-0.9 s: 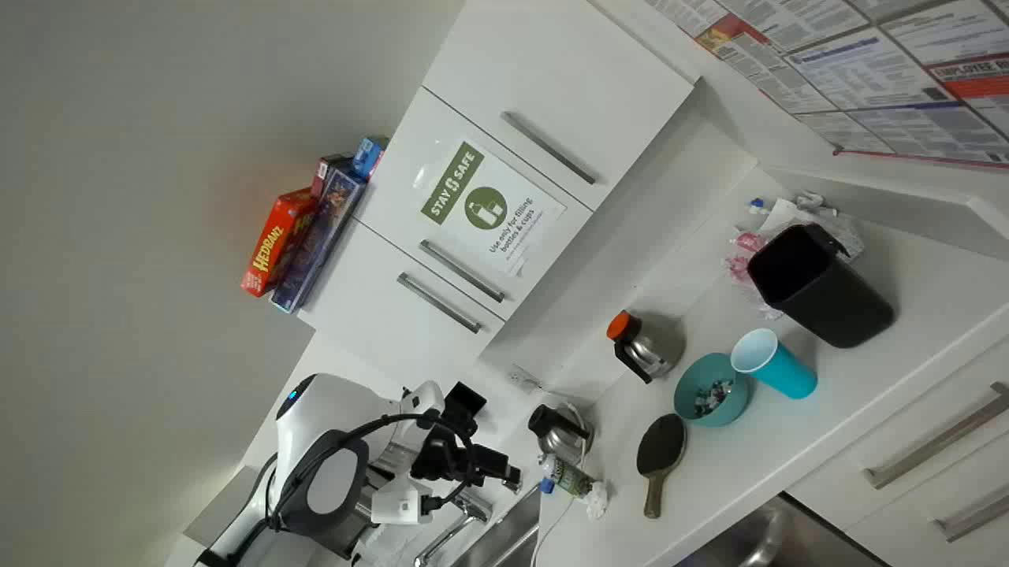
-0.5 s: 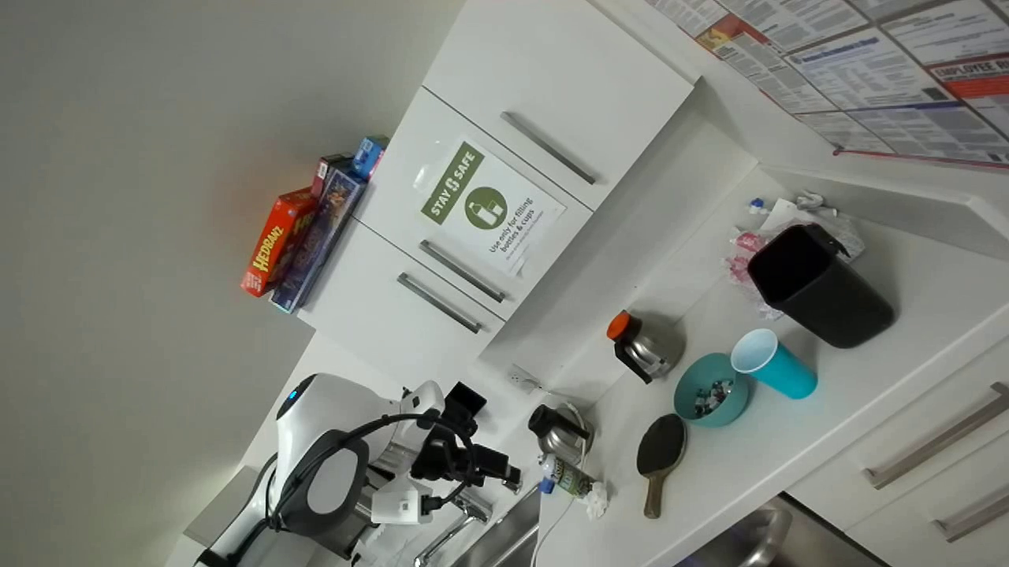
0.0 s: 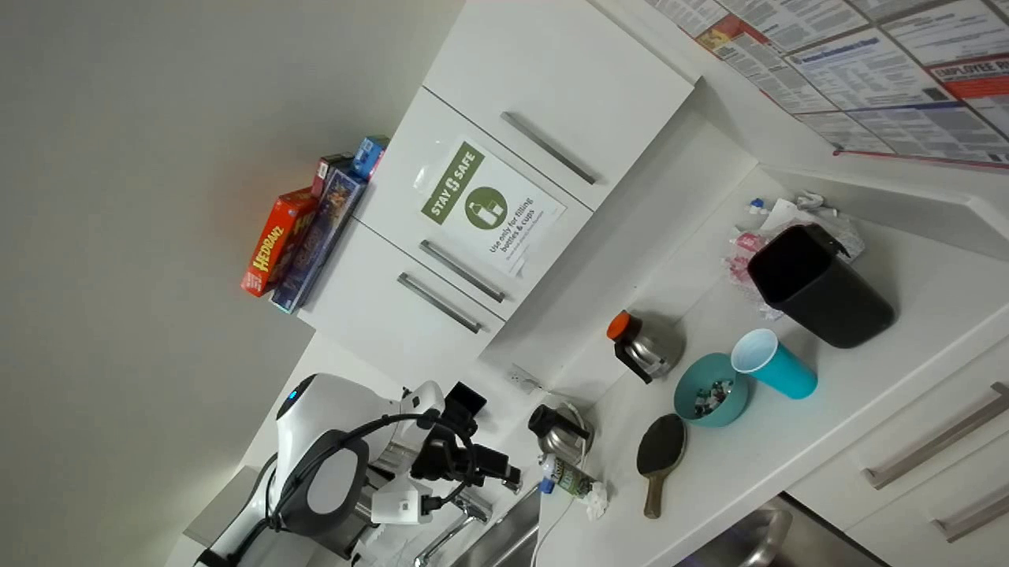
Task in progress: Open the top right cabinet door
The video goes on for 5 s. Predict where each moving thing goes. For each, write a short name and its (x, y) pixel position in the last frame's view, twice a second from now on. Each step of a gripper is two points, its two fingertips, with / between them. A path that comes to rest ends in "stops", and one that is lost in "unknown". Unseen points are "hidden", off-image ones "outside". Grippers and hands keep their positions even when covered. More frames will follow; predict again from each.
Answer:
gripper: (517, 474)/(484, 478) (517, 474)/(484, 478) (509, 450)/(479, 460) (472, 373)/(450, 399) (471, 367)/(449, 393) (473, 336)/(455, 364) (470, 304)/(457, 334) (468, 281)/(456, 311) (473, 270)/(460, 300) (476, 267)/(462, 296) (480, 267)/(469, 289)

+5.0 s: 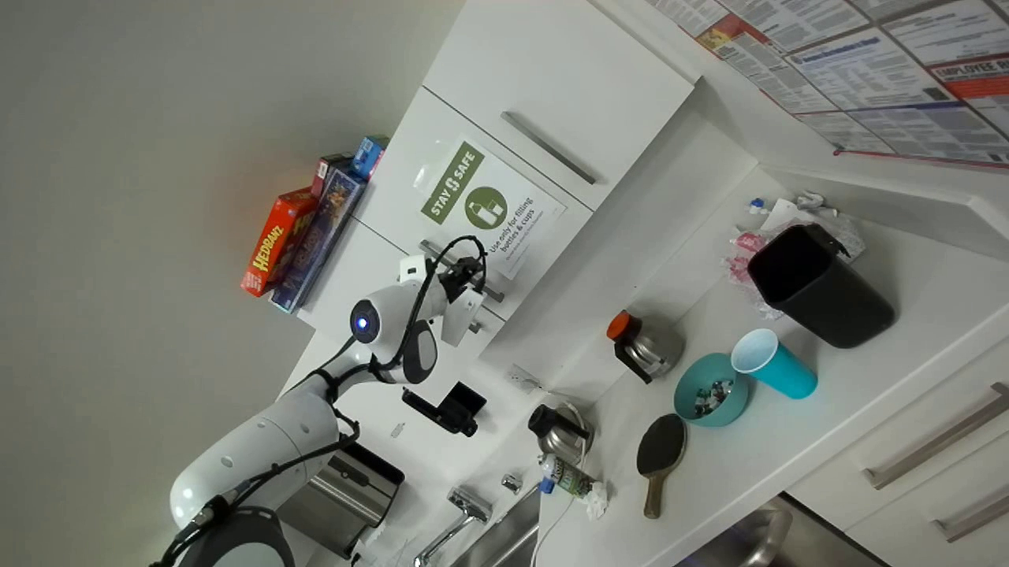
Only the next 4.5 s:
white cabinet door with green safety poster: (467, 209) (467, 209) (466, 211) (464, 211) (462, 210) (463, 208) (464, 207) (465, 201) (476, 182) (489, 159)
gripper: (480, 267)/(469, 289) (477, 275)/(474, 281) (477, 276)/(474, 281) (475, 280)/(472, 285) (478, 282)/(474, 288) (484, 276)/(479, 282) (485, 273)/(480, 280) (473, 295)/(449, 316) (449, 300)/(420, 332) (436, 317)/(426, 349)

